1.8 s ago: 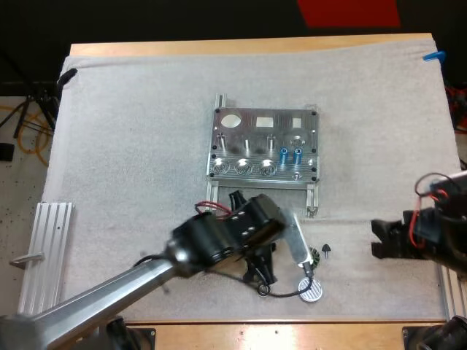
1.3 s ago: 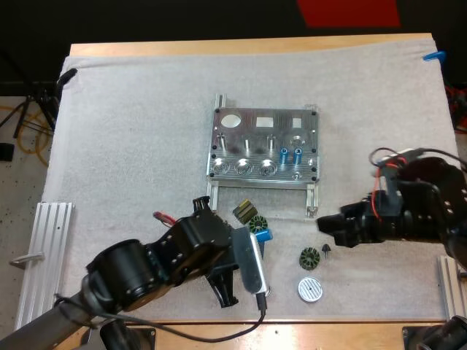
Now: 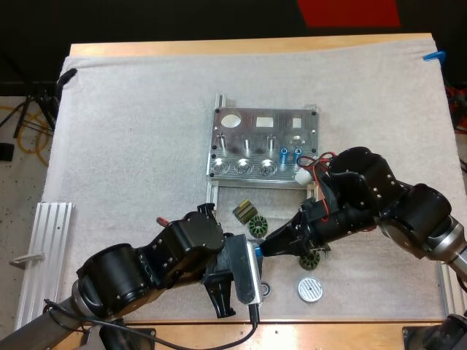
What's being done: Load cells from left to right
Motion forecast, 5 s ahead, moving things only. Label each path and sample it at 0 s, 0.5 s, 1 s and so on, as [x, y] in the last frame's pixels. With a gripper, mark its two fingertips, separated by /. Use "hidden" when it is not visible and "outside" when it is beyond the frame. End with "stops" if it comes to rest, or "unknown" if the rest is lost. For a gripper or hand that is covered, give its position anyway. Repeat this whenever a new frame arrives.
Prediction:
blue cylindrical battery cell: [258, 252] [258, 246] [259, 226] hidden hidden hidden hidden hidden hidden hidden [312, 155]
robot's left gripper: [253, 247]/[257, 260] [252, 245]/[258, 262] [227, 229]/[250, 267] [209, 219]/[238, 253] stops
robot's right gripper: [263, 247]/[267, 235] [264, 243]/[266, 236] [271, 214]/[277, 206] [305, 160]/[313, 152] [311, 153]/[318, 145] [310, 154]/[317, 146] [309, 155]/[316, 147] [310, 157]/[316, 150] [308, 154]/[315, 147] [308, 150]/[315, 143] [309, 148]/[317, 142]

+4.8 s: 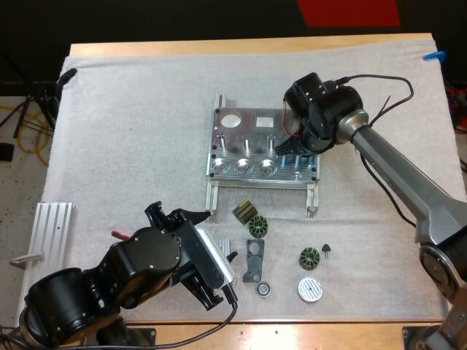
robot's left gripper: [209, 218]/[238, 253] [209, 218]/[238, 253] [209, 218]/[238, 253] [209, 218]/[238, 253] [183, 174]/[217, 200] [122, 116]/[162, 128] [93, 150]/[137, 160] [86, 232]/[131, 243] [92, 291]/[134, 301] [95, 260]/[136, 267] [106, 241]/[145, 247]
robot's right gripper: [308, 146]/[316, 140] [310, 152]/[318, 146] [310, 152]/[318, 146] [309, 145]/[332, 128] [317, 111]/[343, 90] [393, 75]/[428, 59] [457, 94]/outside [466, 197]/outside outside outside [439, 239]/outside

